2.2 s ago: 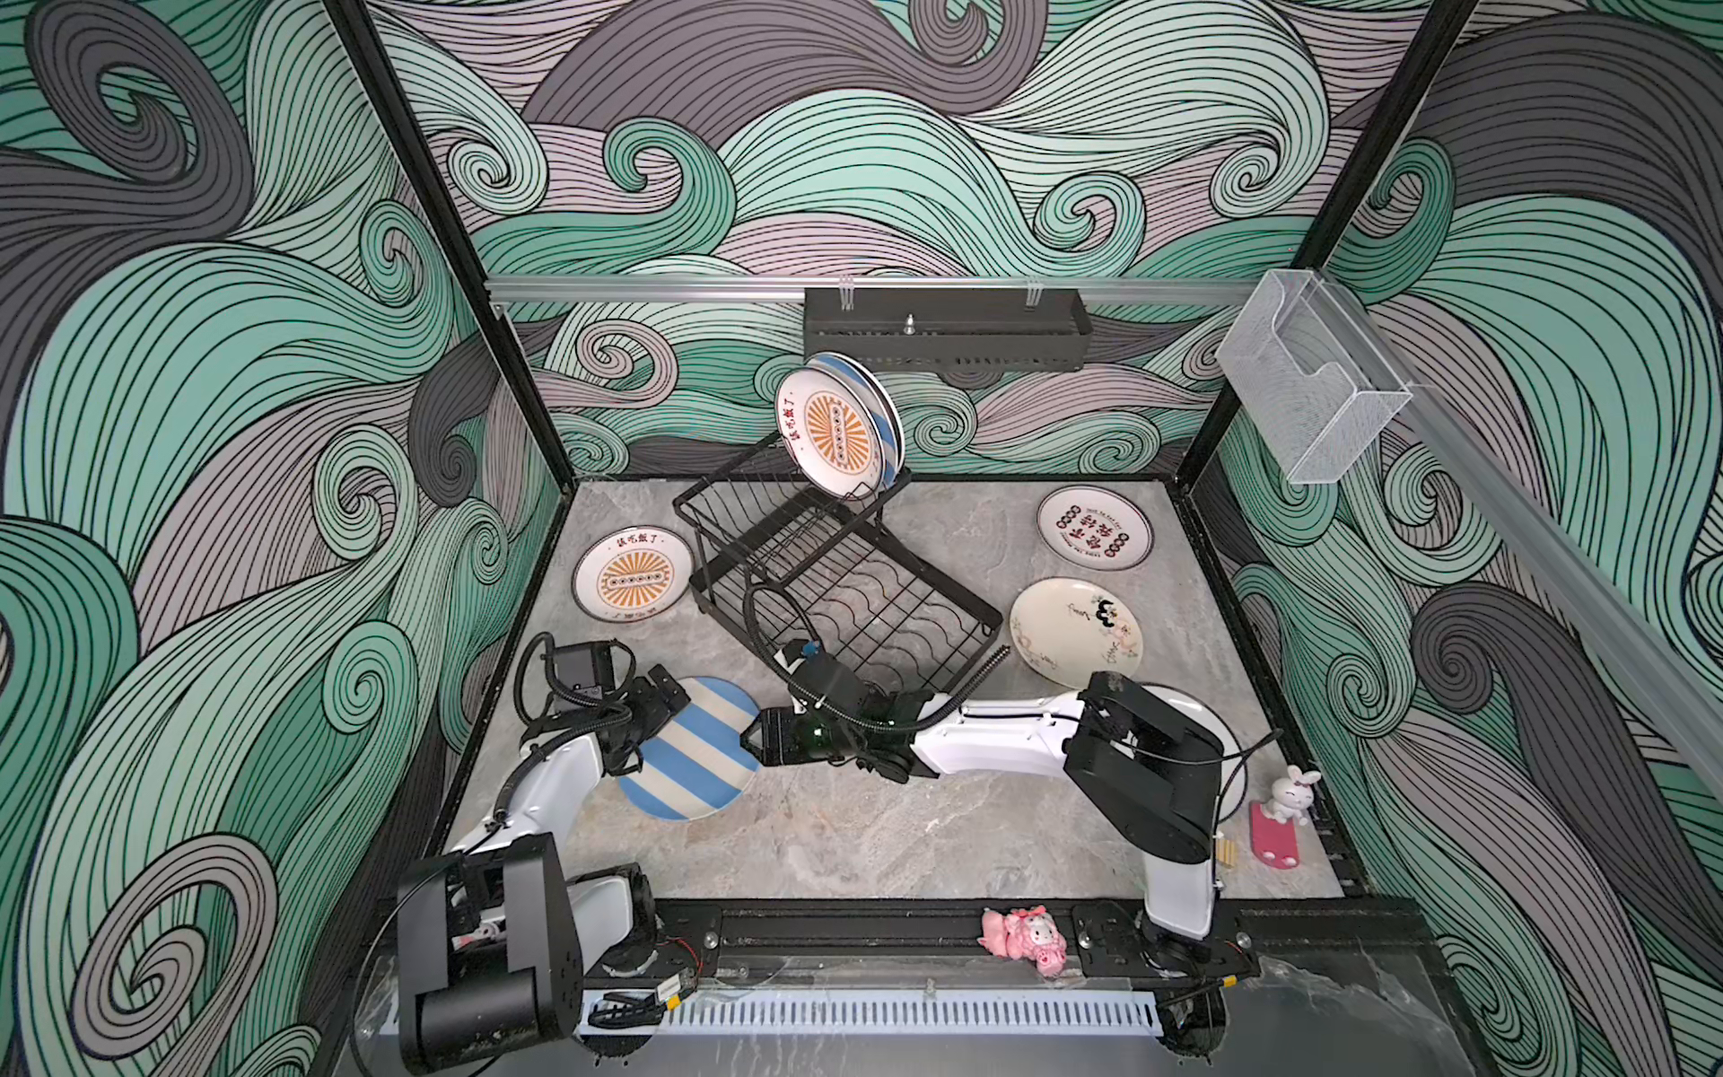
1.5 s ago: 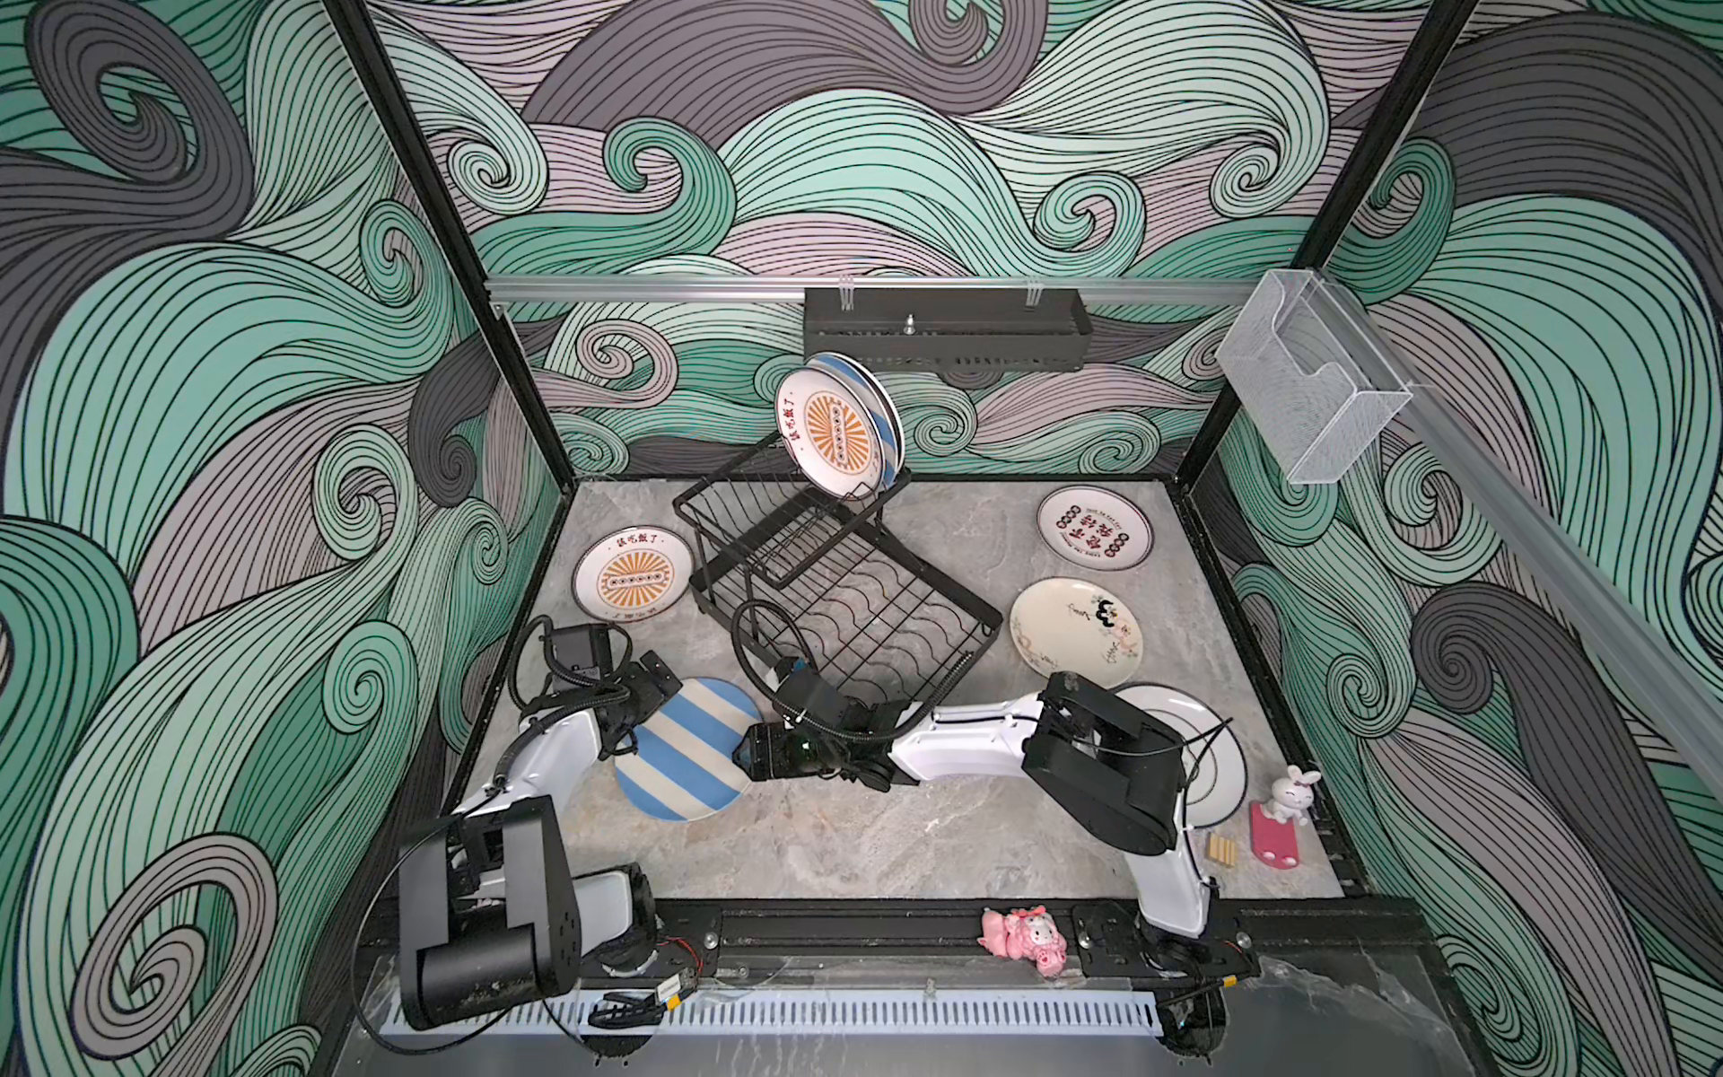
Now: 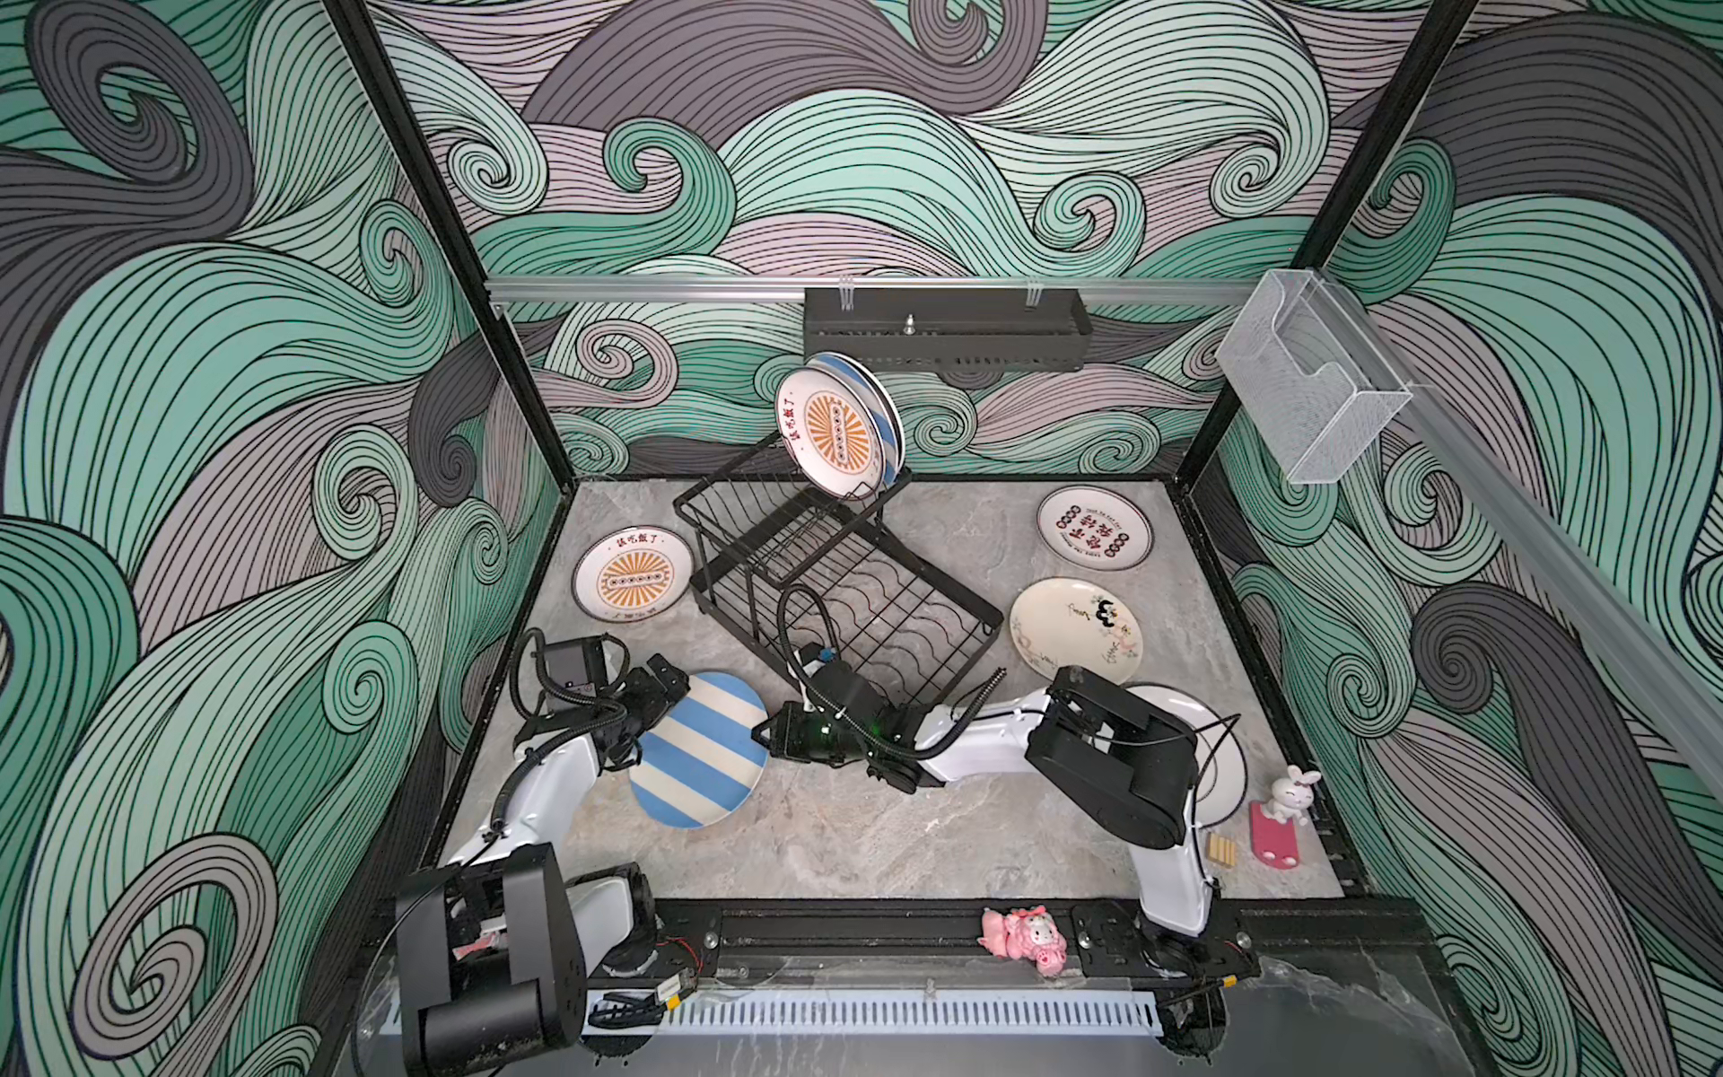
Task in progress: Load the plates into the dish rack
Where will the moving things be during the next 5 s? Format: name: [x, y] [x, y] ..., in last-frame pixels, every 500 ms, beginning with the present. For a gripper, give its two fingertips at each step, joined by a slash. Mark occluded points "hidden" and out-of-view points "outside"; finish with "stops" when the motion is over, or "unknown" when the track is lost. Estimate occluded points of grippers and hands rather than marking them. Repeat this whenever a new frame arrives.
blue and white striped plate: [697, 746] [742, 737] [868, 636] [907, 495] [867, 420] [861, 415] [851, 419] [835, 424] [821, 428] stops
left gripper: [662, 660]/[686, 684] [660, 624]/[686, 646] [667, 599]/[688, 627] [681, 595]/[695, 633] [681, 595]/[695, 633] [681, 595]/[695, 633] [681, 595]/[695, 633] [681, 595]/[695, 633] [681, 595]/[695, 633] [681, 595]/[695, 633] [672, 582]/[688, 619]
right gripper: [754, 727]/[754, 740] [799, 716]/[801, 727] [926, 629]/[929, 640] [961, 501]/[964, 514] [913, 466]/[915, 479] [905, 455]/[907, 468] [895, 455]/[898, 468] [880, 454]/[883, 467] [862, 451]/[864, 464] [849, 445]/[854, 463] [861, 476]/[880, 517]

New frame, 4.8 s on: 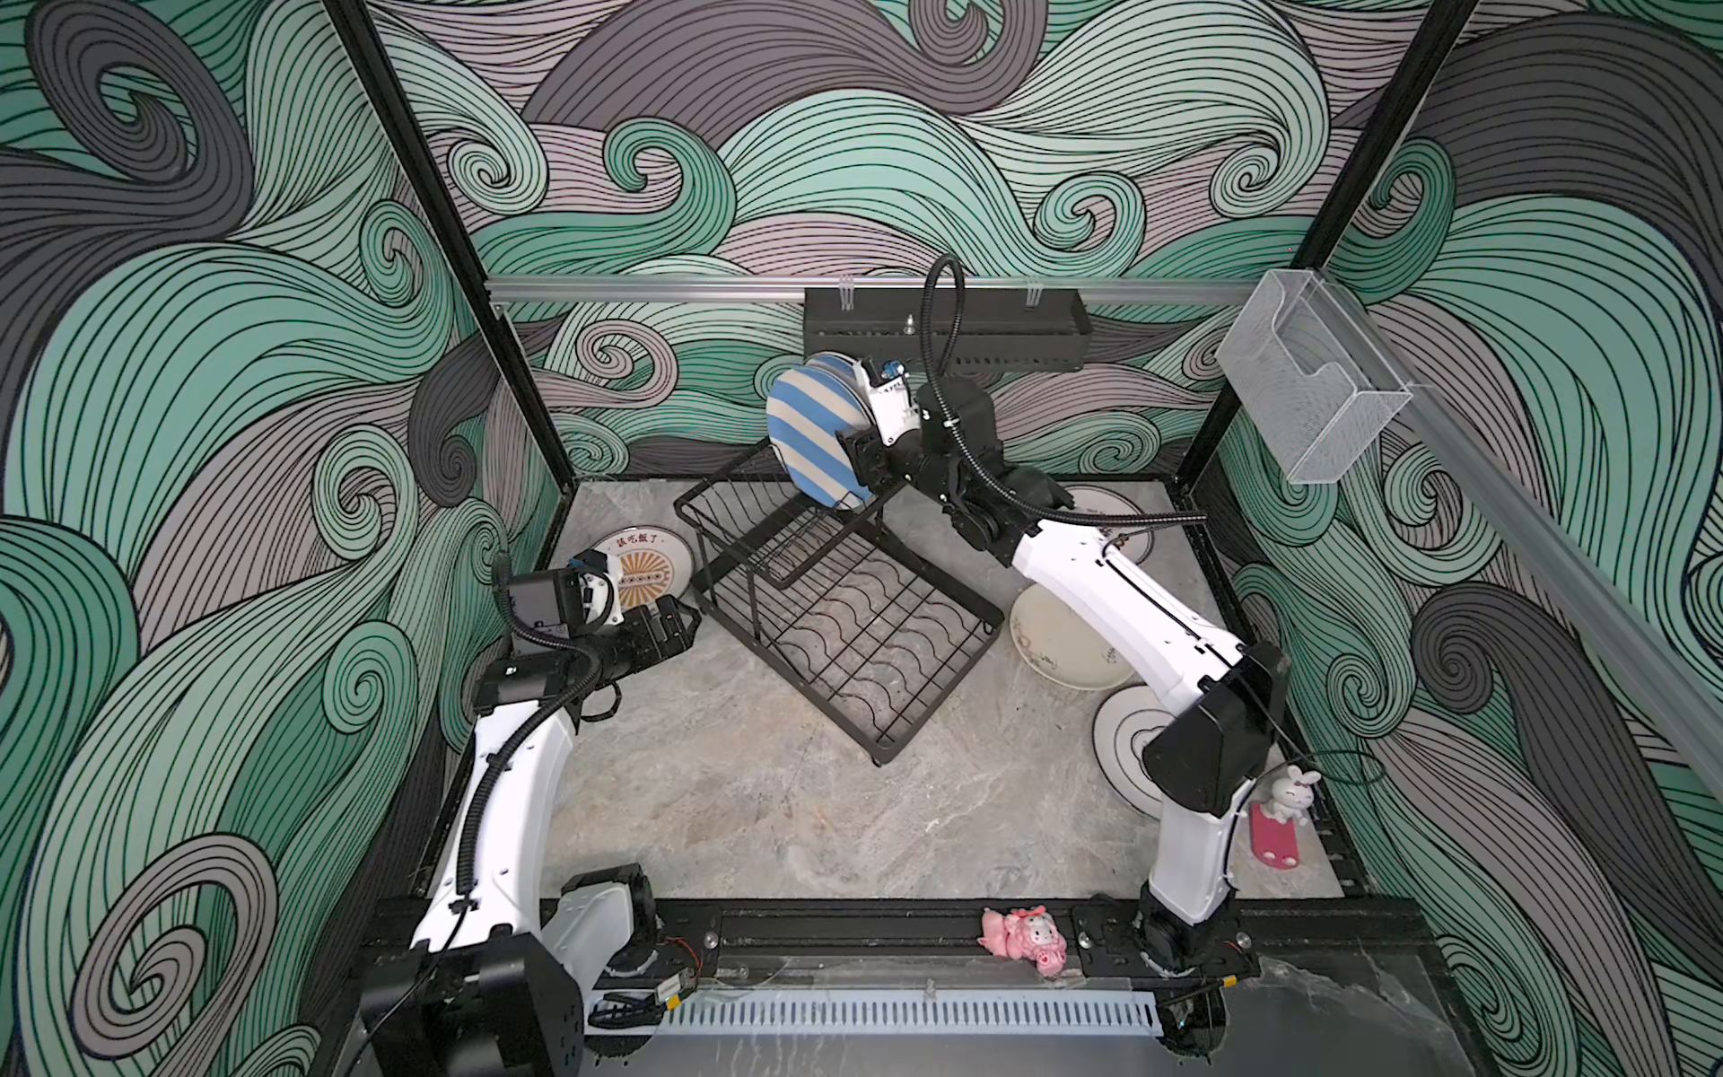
white plate with orange sunburst: [633, 574] [633, 574] [633, 574] [633, 574] [633, 574] [633, 574] [629, 609] [648, 670] [686, 720] [717, 726] [719, 724]
left gripper: [678, 598]/[695, 635] [658, 551]/[676, 587] [645, 515]/[662, 548] [650, 515]/[666, 546] [657, 530]/[673, 557] [661, 541]/[677, 566] [664, 574]/[680, 600] [706, 613]/[718, 641] [765, 652]/[773, 681] [769, 682]/[781, 713] [708, 661]/[728, 693]
right gripper: [840, 436]/[859, 477] [902, 556]/[922, 598] [956, 671]/[985, 719] [972, 720]/[1013, 775] [971, 732]/[1016, 789] [967, 737]/[1015, 793] [965, 740]/[1015, 796] [961, 744]/[1011, 798] [945, 757]/[994, 806] [865, 789]/[911, 830] [780, 787]/[811, 824]

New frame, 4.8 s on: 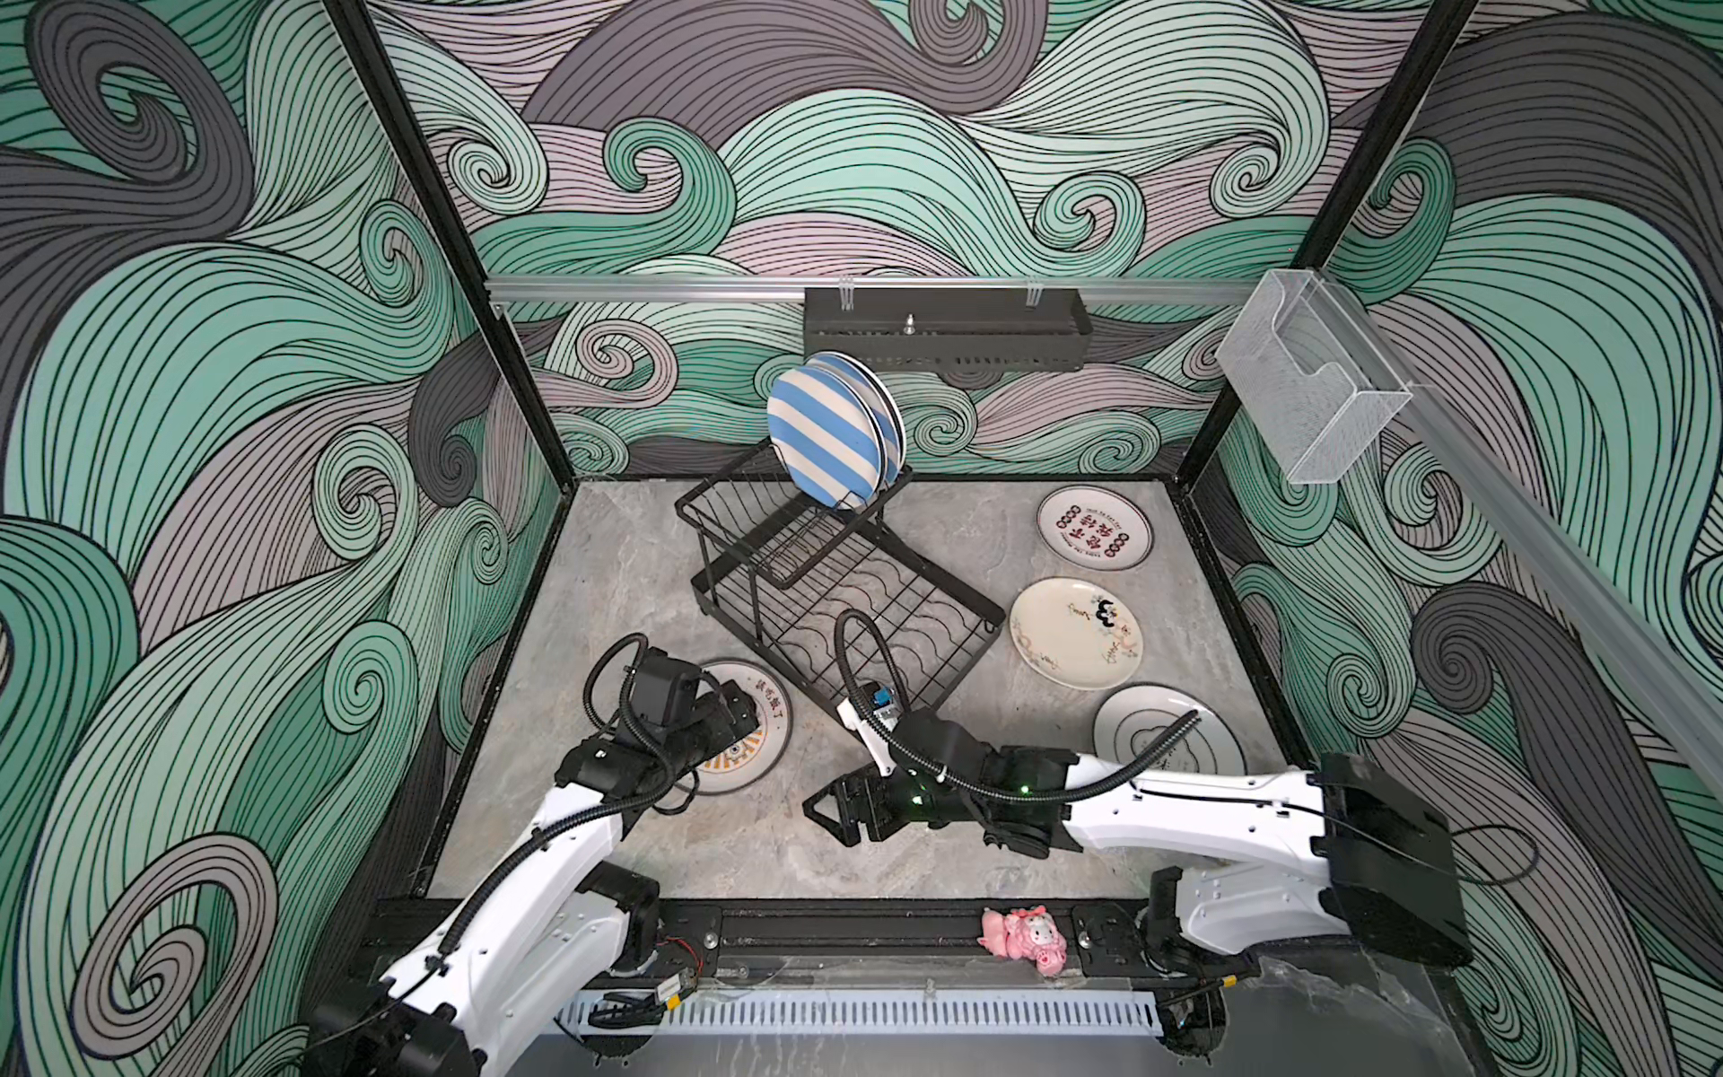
white plate with orange sunburst: [719, 724] [719, 724] [719, 724] [715, 724] [705, 724] [686, 727] [700, 730] [740, 727] [831, 670] [914, 590] [901, 477]
left gripper: [740, 687]/[757, 719] [670, 633]/[695, 662] [674, 630]/[698, 658] [677, 630]/[701, 654] [678, 630]/[703, 652] [678, 627]/[705, 649] [660, 611]/[686, 635] [655, 575]/[675, 611] [673, 572]/[689, 612] [688, 579]/[702, 619] [706, 590]/[720, 631]
right gripper: [805, 805]/[845, 843] [751, 767]/[773, 802] [750, 754]/[766, 789] [741, 743]/[754, 777] [735, 743]/[748, 773] [738, 751]/[746, 770] [754, 751]/[757, 765] [803, 742]/[806, 756] [899, 689]/[901, 703] [980, 618]/[983, 632] [960, 534]/[963, 547]

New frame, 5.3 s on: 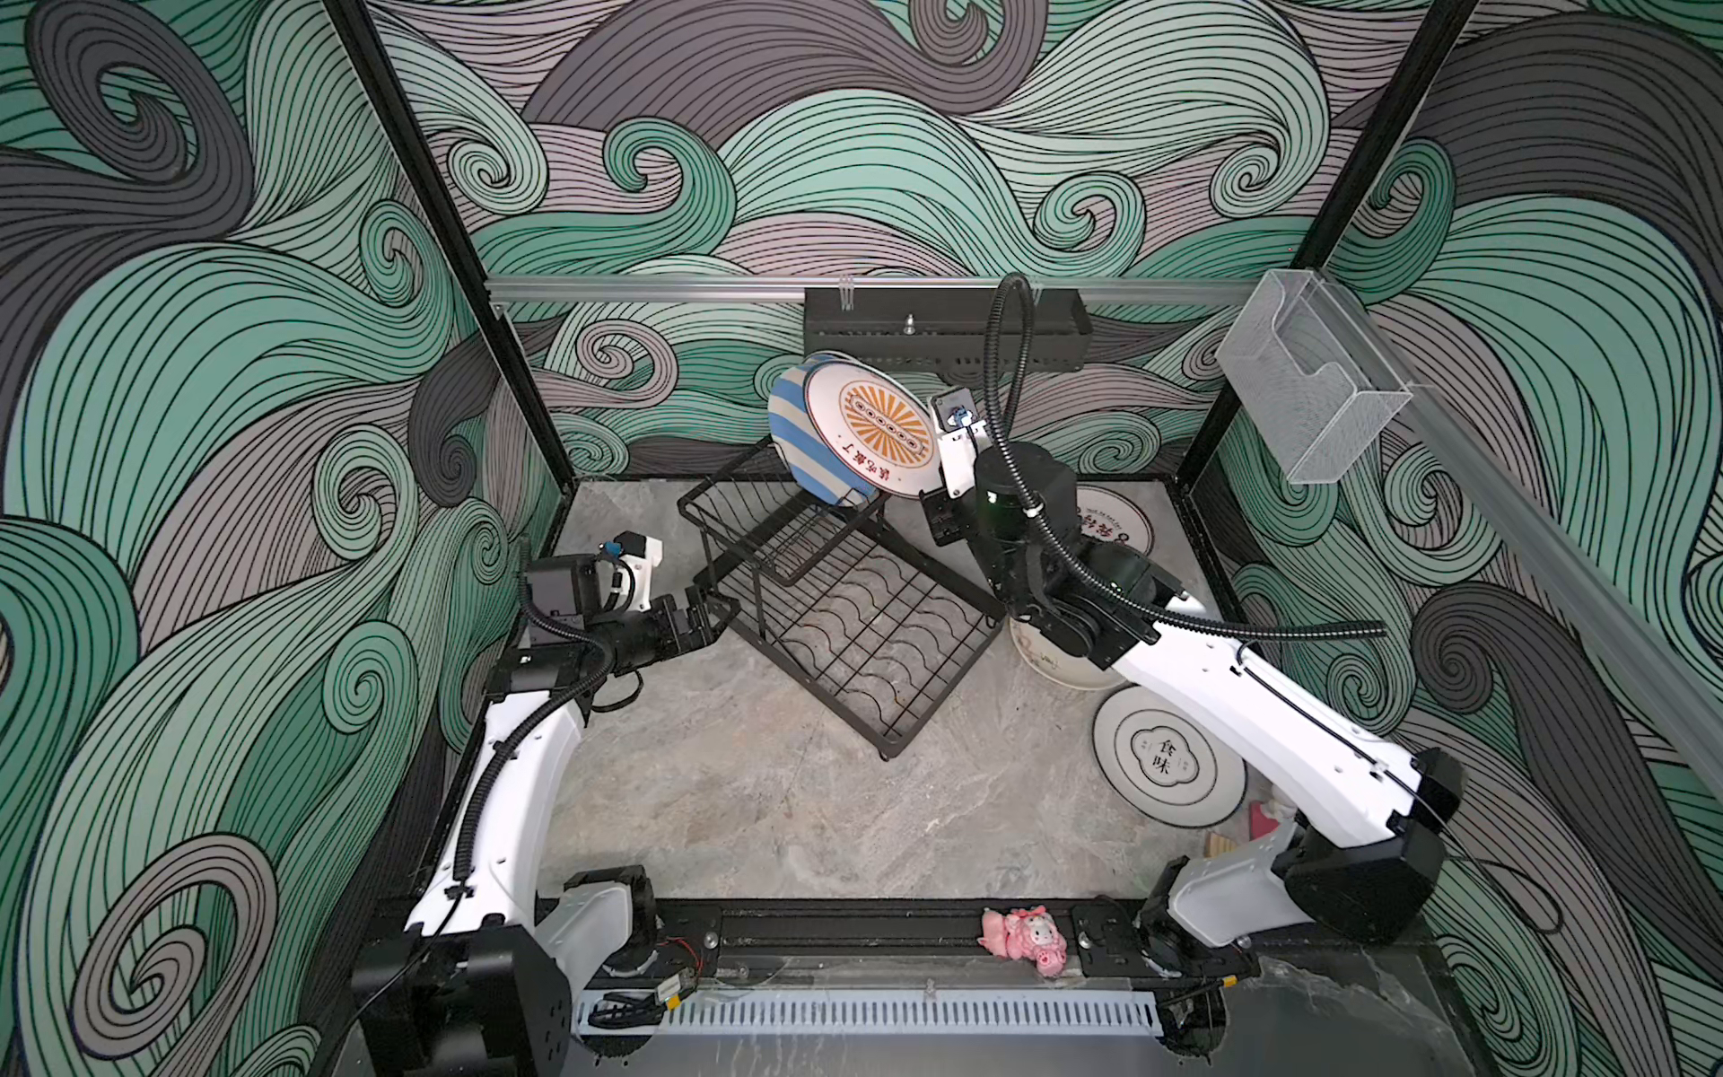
white plate with orange sunburst: [875, 428] [859, 428] [845, 431] [836, 431] [817, 437] stops
left gripper: [708, 592]/[722, 633] [708, 592]/[722, 633] [708, 592]/[722, 633] [708, 592]/[722, 633] [708, 592]/[722, 633] [708, 592]/[722, 633] [708, 592]/[722, 633] [708, 592]/[722, 633] [708, 592]/[722, 633] [710, 597]/[722, 637] [757, 653]/[761, 694]
right gripper: [923, 487]/[929, 498] [899, 479]/[905, 490] [886, 479]/[891, 490] [872, 479]/[878, 490] [852, 479]/[858, 490] [839, 479]/[845, 490] [839, 481]/[844, 492] [840, 484]/[847, 495] [840, 476]/[850, 502] [920, 489]/[926, 529] [984, 588]/[990, 631]

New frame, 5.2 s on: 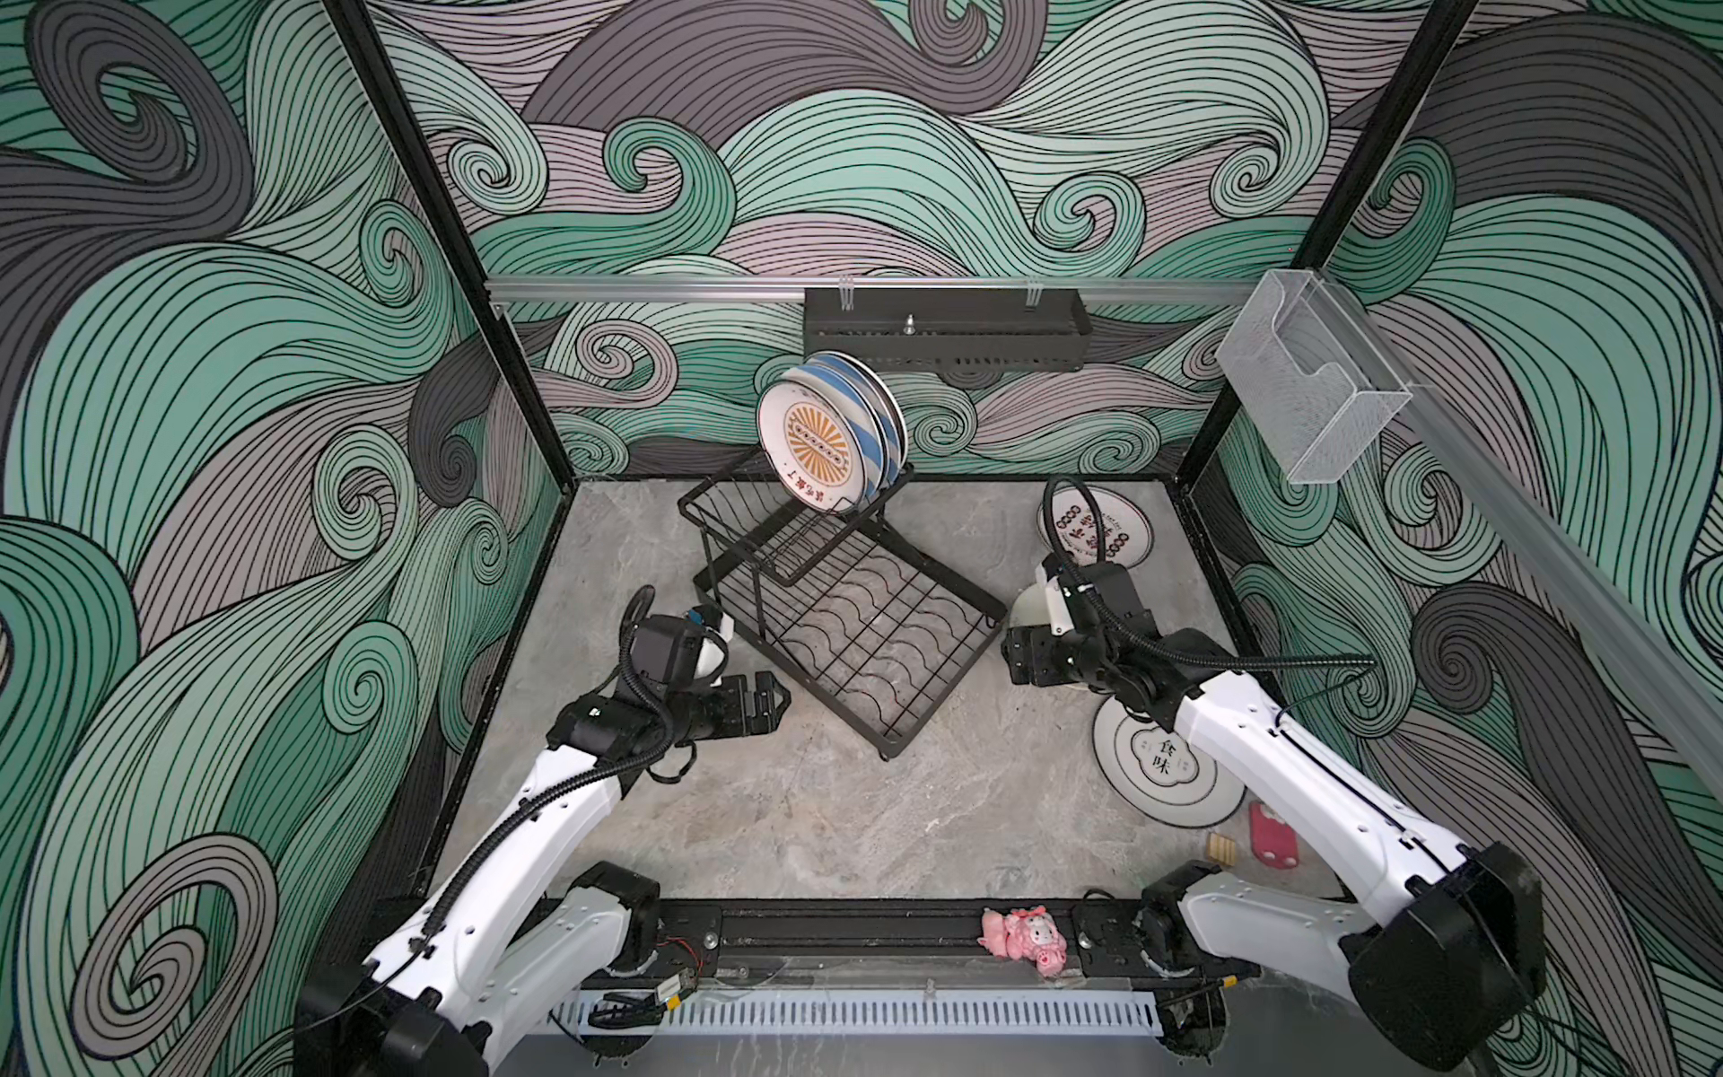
white plate with dark rim and characters: [1168, 754] [1168, 754] [1168, 754] [1168, 754] [1107, 765] [1028, 767] [996, 767] stops
left gripper: [781, 681]/[781, 722] [814, 689]/[814, 731] [826, 693]/[826, 733] stops
right gripper: [1007, 635]/[1012, 679] [1044, 651]/[1043, 697] [1065, 678]/[1058, 723] [1061, 697]/[1050, 740] [1009, 713]/[997, 758] [942, 727]/[923, 767] [925, 731]/[913, 769] [990, 723]/[977, 761] [1066, 749]/[1047, 786] stops

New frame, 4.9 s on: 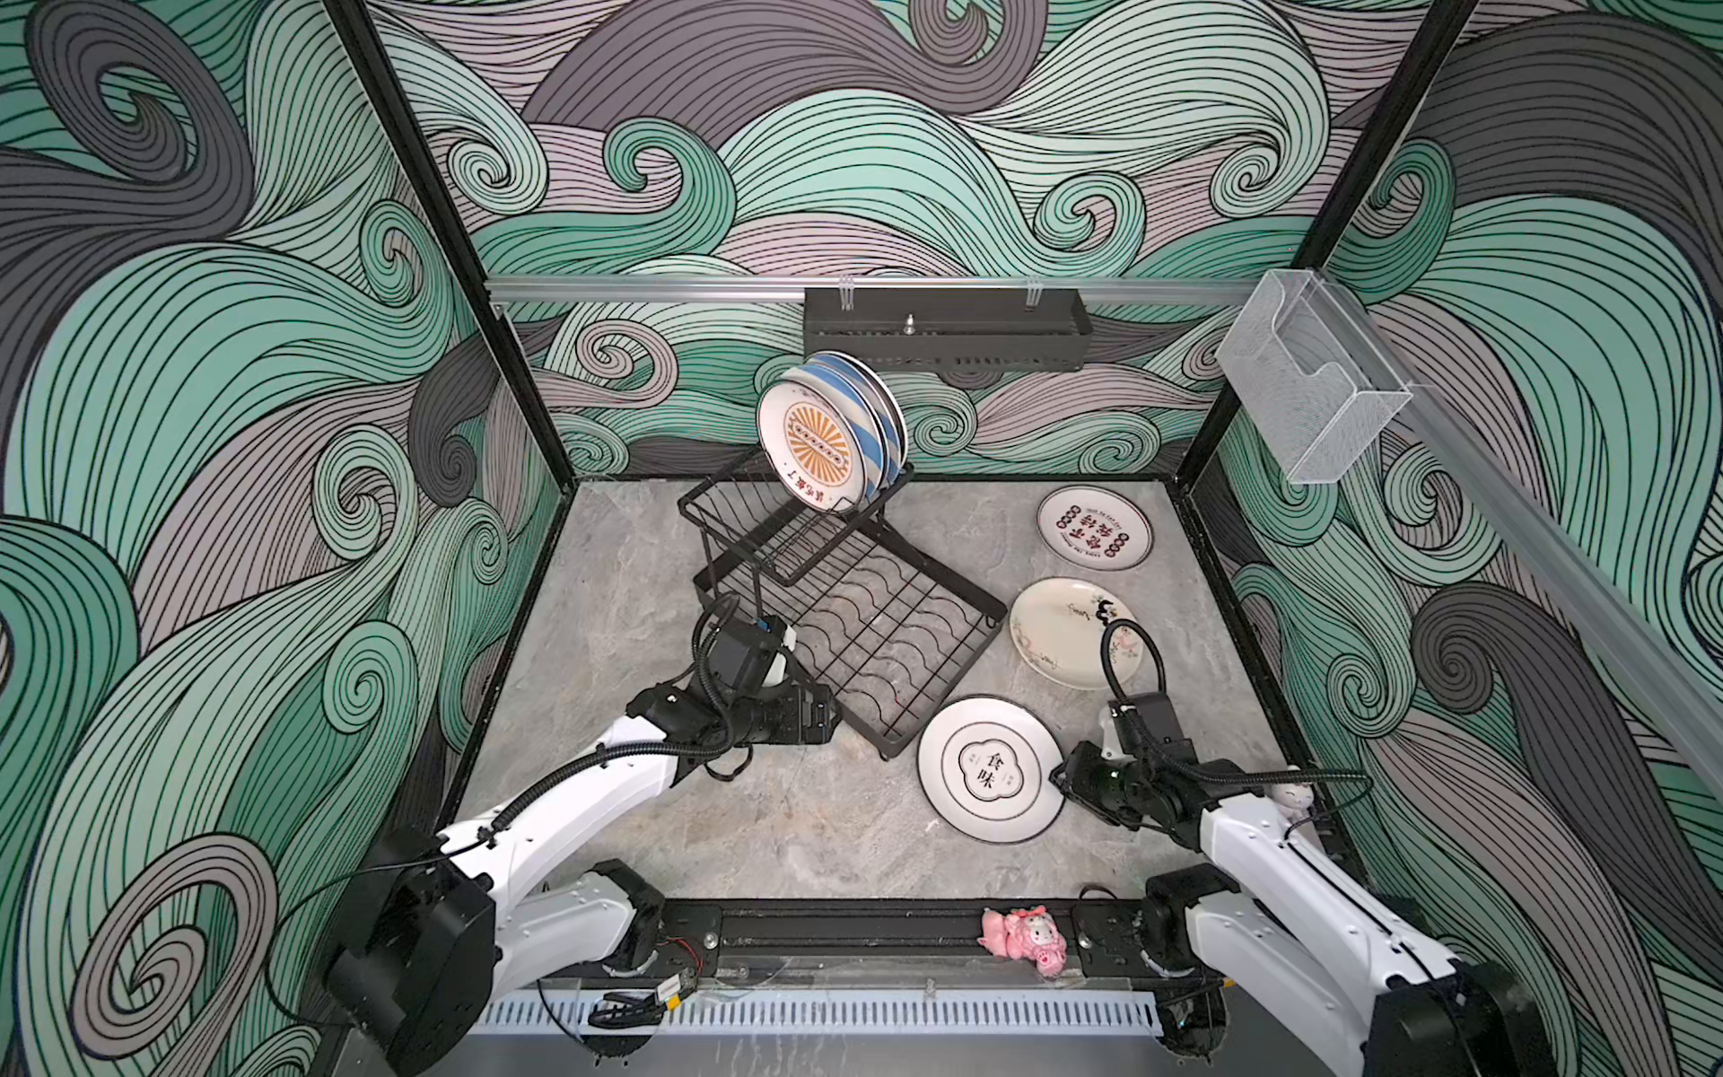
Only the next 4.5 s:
white plate with dark rim and characters: [991, 767] [991, 767] [987, 761] [996, 754] [1027, 714] [1049, 626] [951, 513] [871, 441] [824, 427] [799, 434]
left gripper: [835, 695]/[835, 735] [833, 695]/[833, 736] [832, 693]/[832, 736] [832, 689]/[831, 733] [808, 666]/[806, 709] [758, 625]/[758, 667] stops
right gripper: [1066, 754]/[1050, 784] [1057, 759]/[1047, 777] [1051, 759]/[1046, 772] [1065, 754]/[1060, 765] [1097, 711]/[1093, 722] [1121, 622]/[1119, 635] [1012, 519]/[1013, 533] [915, 477]/[920, 490] [847, 473]/[854, 484] [815, 480]/[823, 491]

